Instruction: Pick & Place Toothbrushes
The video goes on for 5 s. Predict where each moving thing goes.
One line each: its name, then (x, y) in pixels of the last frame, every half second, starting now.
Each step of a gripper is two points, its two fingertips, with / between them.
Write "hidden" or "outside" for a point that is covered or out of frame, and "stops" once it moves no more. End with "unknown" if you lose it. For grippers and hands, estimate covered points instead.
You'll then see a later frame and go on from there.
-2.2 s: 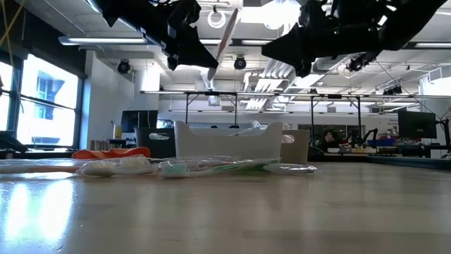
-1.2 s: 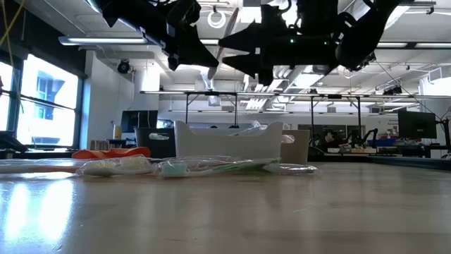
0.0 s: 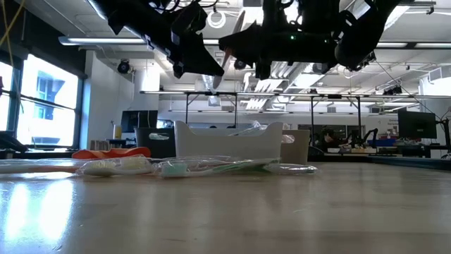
wrapped pink toothbrush: (228, 51) (229, 49) (229, 50) (229, 51) (228, 53) (231, 59) (234, 67) (238, 75) (256, 97) (267, 120) hidden
robot's left gripper: (223, 76)/(223, 75) (223, 76)/(223, 76) (222, 78)/(223, 76) (220, 80)/(223, 75) (220, 80)/(223, 76) (217, 72)/(218, 69) (182, 83)/(184, 81) (154, 66)/(155, 63) (143, 54)/(143, 51) stops
robot's right gripper: (220, 40)/(221, 44) (220, 43)/(220, 44) (220, 43)/(220, 44) (220, 45)/(221, 46) (221, 46)/(221, 47) (221, 51)/(222, 52) (221, 54)/(222, 55) (232, 64)/(232, 65) (259, 89)/(259, 89) (258, 107)/(258, 107) (259, 119)/(260, 119)

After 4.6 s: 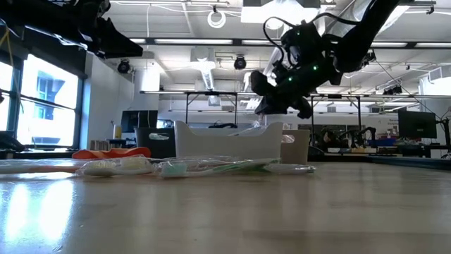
robot's right gripper: (257, 111)/(258, 111) (260, 120)/(261, 120) (257, 117)/(264, 120) (255, 73)/(260, 78) (248, 36)/(249, 43) (246, 36)/(248, 43) (249, 47)/(251, 51) (254, 30)/(257, 34) (263, 16)/(266, 20) (282, 44)/(284, 50) (265, 71)/(267, 76)

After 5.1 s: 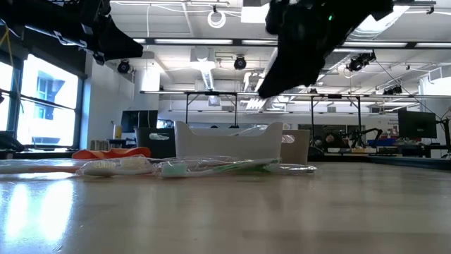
wrapped green toothbrush: (218, 167) (218, 167) (218, 167) (218, 167) (220, 167) (223, 167) (226, 165) (225, 148) (219, 82) (216, 61) (213, 41)
wrapped orange toothbrush: (144, 167) (144, 167) (144, 167) (144, 167) (144, 166) (143, 165) (152, 165) (156, 165) stops
white plastic bin: (228, 145) (228, 145) (228, 145) (228, 145) (223, 145) (218, 145) stops
robot's left gripper: (143, 54)/(144, 49) (143, 54)/(144, 49) (143, 55)/(144, 50) (143, 54)/(144, 50) (143, 54)/(144, 50) (143, 54)/(144, 50) (143, 54)/(144, 50) (143, 54)/(144, 50) (143, 54)/(144, 50) (143, 55)/(144, 50) (153, 45)/(153, 39)
robot's right gripper: (260, 88)/(262, 92) (241, 114)/(242, 116) (245, 148)/(245, 148) (249, 157)/(250, 155) (254, 165)/(254, 163) (254, 170)/(253, 168) (254, 162)/(254, 161) (254, 152)/(254, 152) (241, 77)/(241, 78) (233, 48)/(234, 48) (225, 45)/(226, 46)

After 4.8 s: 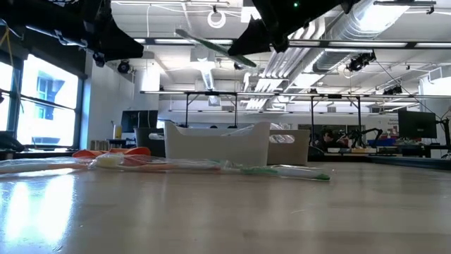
wrapped green toothbrush: (215, 48) (211, 30) (207, 14) (199, 9) (188, 20) (188, 22) (188, 23) (184, 28) stops
robot's left gripper: (143, 55)/(144, 50) (171, 46)/(170, 39) (179, 22)/(176, 14) (179, 22)/(176, 14) (178, 28)/(175, 20) (176, 17)/(171, 9) (176, 15)/(171, 6) (176, 12)/(170, 3) (176, 13)/(171, 5) (174, 9)/(174, 9) (174, 11)/(173, 11)
robot's right gripper: (231, 53)/(232, 53) (219, 29)/(219, 29) (216, 17)/(216, 18) (210, 15)/(210, 16) (201, 29)/(201, 30) (203, 33)/(203, 34) (201, 28)/(201, 29) (192, 42)/(192, 43) (191, 34)/(191, 34) (191, 34)/(192, 35) (190, 31)/(195, 39)

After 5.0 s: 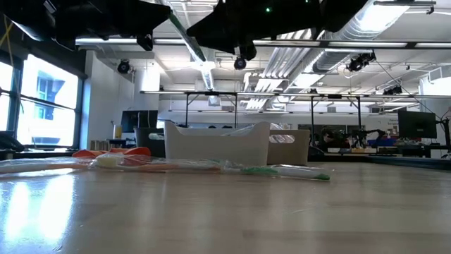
wrapped green toothbrush: (183, 30) (179, 42) (176, 53) (178, 89) (179, 115) (180, 134) hidden hidden hidden hidden hidden
robot's left gripper: (174, 11)/(173, 11) (177, 25)/(177, 24) (177, 37)/(177, 37) (178, 75)/(178, 75) (179, 106)/(179, 105) (179, 116)/(180, 115) (171, 119)/(178, 116) (173, 118)/(180, 114) (172, 116)/(177, 111) (154, 93)/(155, 92) (135, 64)/(134, 63)
robot's right gripper: (190, 31)/(195, 39) outside/(235, 10) (237, 7)/(241, 18) (239, 12)/(243, 23) (239, 13)/(243, 24) (238, 22)/(241, 32) stops

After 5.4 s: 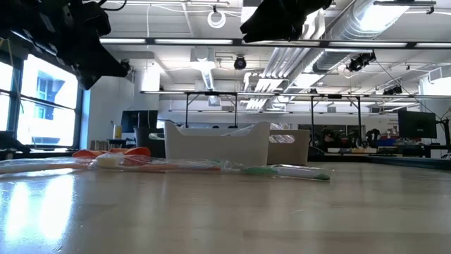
robot's left gripper: (129, 72)/(129, 71) (121, 96)/(121, 96) (116, 89)/(116, 88) (57, 114)/(57, 114) (63, 124)/(65, 123) (67, 129)/(74, 127) (73, 129)/(81, 126) (73, 129)/(81, 126) (73, 129)/(82, 126) (79, 128)/(88, 124) (53, 154)/(62, 152)
robot's right gripper: (243, 32)/(246, 40) (246, 39)/(249, 46) (250, 57)/(254, 62) (251, 63)/(255, 67) (251, 70)/(255, 73) stops

